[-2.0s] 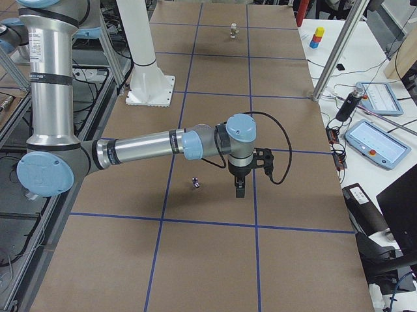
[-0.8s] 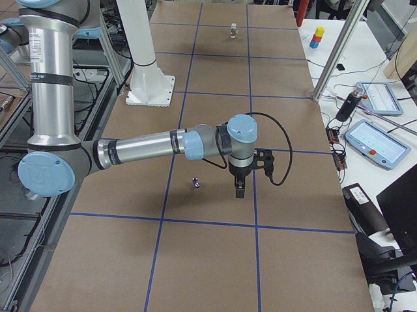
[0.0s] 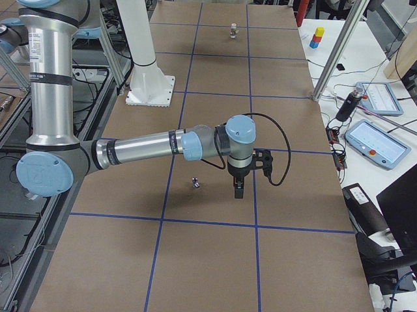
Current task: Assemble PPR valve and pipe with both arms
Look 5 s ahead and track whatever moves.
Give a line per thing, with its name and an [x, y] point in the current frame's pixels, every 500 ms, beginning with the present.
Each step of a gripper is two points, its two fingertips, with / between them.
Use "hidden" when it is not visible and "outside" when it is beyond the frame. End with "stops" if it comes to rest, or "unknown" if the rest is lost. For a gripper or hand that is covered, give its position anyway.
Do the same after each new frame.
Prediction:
white PPR valve: [234, 31] [234, 31] [234, 31] [234, 31] [234, 31] [234, 31] [235, 31] [238, 33] [242, 35] [239, 54] [237, 72]
robot's left gripper: outside [233, 3]/[232, 8] [233, 14]/[231, 20] [234, 18]/[232, 24] [233, 22]/[231, 27] [233, 23]/[231, 28] [233, 24]/[231, 28] [234, 26]/[233, 28] [240, 28]/[240, 30] [238, 47]/[238, 50] [237, 69]/[238, 72]

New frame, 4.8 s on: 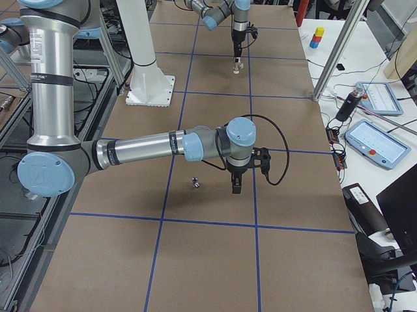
white PPR valve: [237, 67] [237, 78] [237, 88] stops
robot's left gripper: [235, 60]/[236, 63] [237, 77]/[238, 81] [235, 82]/[235, 86] [234, 82]/[235, 86] [234, 82]/[235, 86] [234, 81]/[235, 87] [232, 74]/[234, 83] [222, 55]/[223, 62] [221, 46]/[221, 54] stops
robot's right gripper: [235, 169]/[236, 190] [234, 170]/[235, 190] [234, 169]/[235, 190] [234, 169]/[234, 190] [234, 169]/[234, 190] [234, 169]/[234, 190] [234, 169]/[235, 189] [232, 163]/[234, 183] [216, 160]/[217, 179] [205, 169]/[206, 186] [200, 170]/[199, 186]

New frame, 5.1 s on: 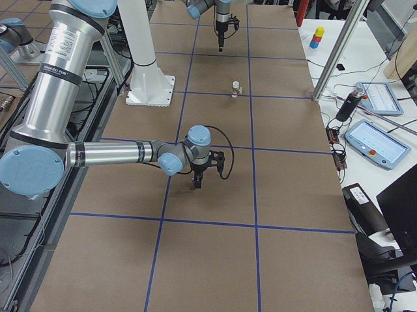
small metal pipe fitting: [195, 183] [195, 183] [195, 183] [197, 182] [202, 176] [213, 148] [225, 114] [236, 86] [239, 77] stops
robot's right gripper: [200, 170]/[199, 186] [197, 173]/[196, 187] [195, 174]/[194, 187] [194, 179]/[193, 184] [198, 173]/[198, 178] [224, 149]/[223, 153] [238, 106]/[237, 110] [237, 80]/[235, 83] [240, 73]/[238, 76] [237, 73]/[236, 76] [237, 74]/[235, 77]

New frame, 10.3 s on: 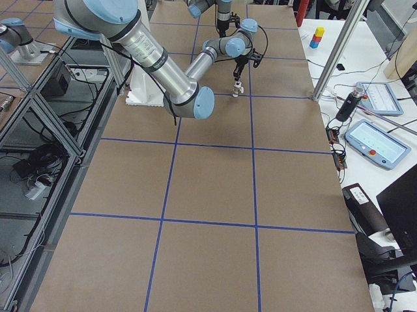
robot's left gripper: [221, 41]/[222, 49] [220, 41]/[222, 49] [220, 41]/[222, 49] [220, 41]/[221, 48] [222, 36]/[223, 44] [225, 19]/[224, 26] [228, 2]/[225, 7] outside/[226, 2] outside/[226, 1] stops
robot's right gripper: [237, 78]/[236, 81] [238, 77]/[235, 82] [238, 76]/[235, 81] [238, 74]/[234, 81] [238, 80]/[233, 92] [241, 115]/[239, 128] [240, 151]/[243, 168] [238, 167]/[241, 186] [237, 171]/[239, 192] stops

